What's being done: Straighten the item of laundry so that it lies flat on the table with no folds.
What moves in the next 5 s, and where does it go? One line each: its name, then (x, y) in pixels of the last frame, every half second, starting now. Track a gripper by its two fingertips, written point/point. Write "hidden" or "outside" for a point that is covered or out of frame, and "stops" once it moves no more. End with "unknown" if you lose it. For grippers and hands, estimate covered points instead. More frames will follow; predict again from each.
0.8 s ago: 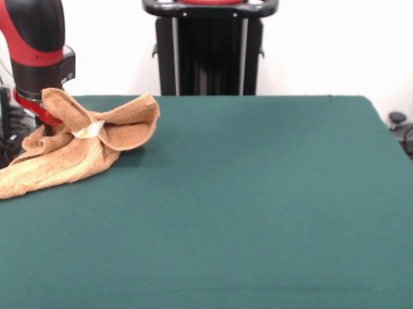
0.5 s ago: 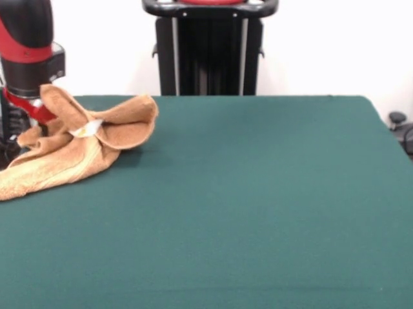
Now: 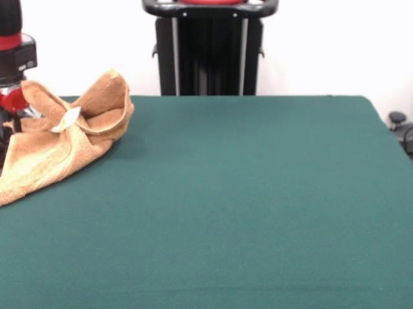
gripper: (18, 137)/(8, 128) (6, 133)/outside outside (6, 122)/outside (30, 129)/(13, 120) (50, 125)/(31, 117) (69, 127)/(50, 118) (63, 124)/(46, 114) (66, 125)/(49, 115) (87, 121)/(72, 109) (93, 121)/(80, 108)

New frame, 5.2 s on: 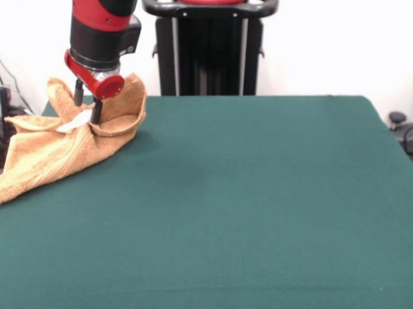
gripper: (92, 122)/(80, 108) (89, 127)/(78, 113) (94, 133)/(83, 119) (85, 124)/(75, 110) (77, 118)/(67, 103) (79, 135)/(69, 120) (97, 153)/(86, 138) (114, 166)/(103, 151) (111, 168)/(101, 152) (107, 166)/(97, 150) (98, 160)/(89, 145)

